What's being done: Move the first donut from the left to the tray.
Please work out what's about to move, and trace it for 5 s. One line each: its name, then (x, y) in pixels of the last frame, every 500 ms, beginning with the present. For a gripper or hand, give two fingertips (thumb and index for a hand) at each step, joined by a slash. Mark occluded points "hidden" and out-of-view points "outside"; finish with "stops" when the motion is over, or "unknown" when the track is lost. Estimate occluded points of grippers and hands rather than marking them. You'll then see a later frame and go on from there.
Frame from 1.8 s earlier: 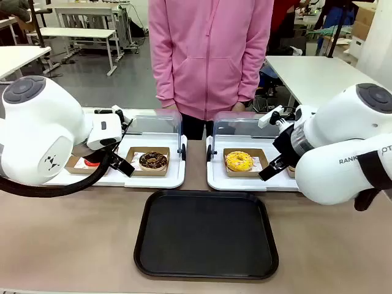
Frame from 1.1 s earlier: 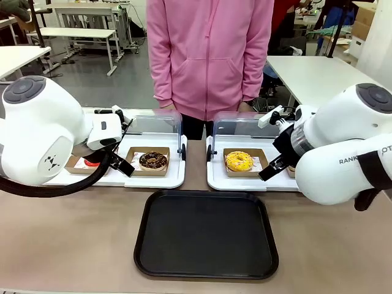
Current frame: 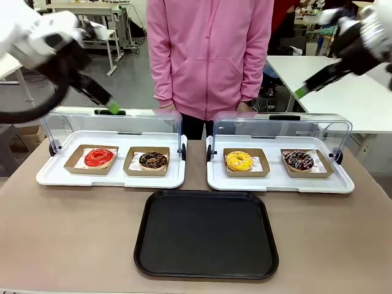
robot's left gripper: (116, 111)/(101, 102) (37, 111)/(43, 100) (26, 111)/(32, 98) (5, 104)/(12, 92) (2, 99)/(11, 89) (6, 103)/(14, 93) stops
robot's right gripper: (314, 92)/(296, 97) (369, 100)/(364, 107) (371, 107)/(368, 114) (384, 102)/(385, 108) outside outside stops

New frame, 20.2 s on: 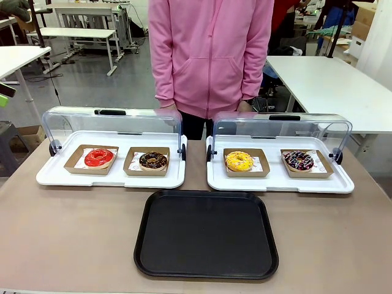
hand on the left: (179, 119)/(175, 125) (179, 119)/(175, 125) (179, 119)/(175, 125) (178, 119)/(174, 125) (178, 119)/(174, 125) (178, 119)/(174, 125) (157, 112)/(153, 119) (107, 93)/(104, 105) (85, 92)/(81, 105) (86, 96)/(81, 111) (86, 96)/(81, 111)
hand on the right: (236, 119)/(238, 126) (236, 119)/(238, 126) (236, 119)/(238, 126) (235, 119)/(238, 126) (235, 119)/(238, 126) (235, 119)/(238, 126) (234, 120)/(237, 126) (232, 121)/(234, 127) (228, 121)/(231, 127) (220, 121)/(223, 127) (215, 120)/(218, 126)

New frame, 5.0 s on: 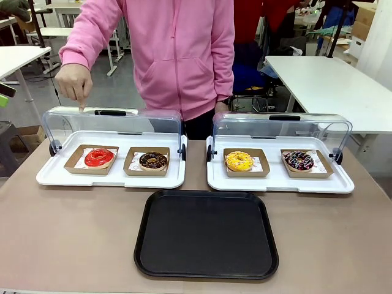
hand on the right: (215, 120)/(218, 126) (219, 121)/(222, 127) (233, 121)/(236, 127) (239, 121)/(242, 127) (237, 121)/(239, 127) stops
robot's left gripper: (5, 104)/(14, 94) (5, 104)/(14, 94) (12, 107)/(23, 95) (28, 125)/(44, 108) (54, 152)/(64, 129) (65, 173)/(75, 151) (65, 171)/(75, 149) (64, 174)/(72, 153) (66, 173)/(74, 152) (70, 177)/(79, 157) (75, 172)/(77, 167)

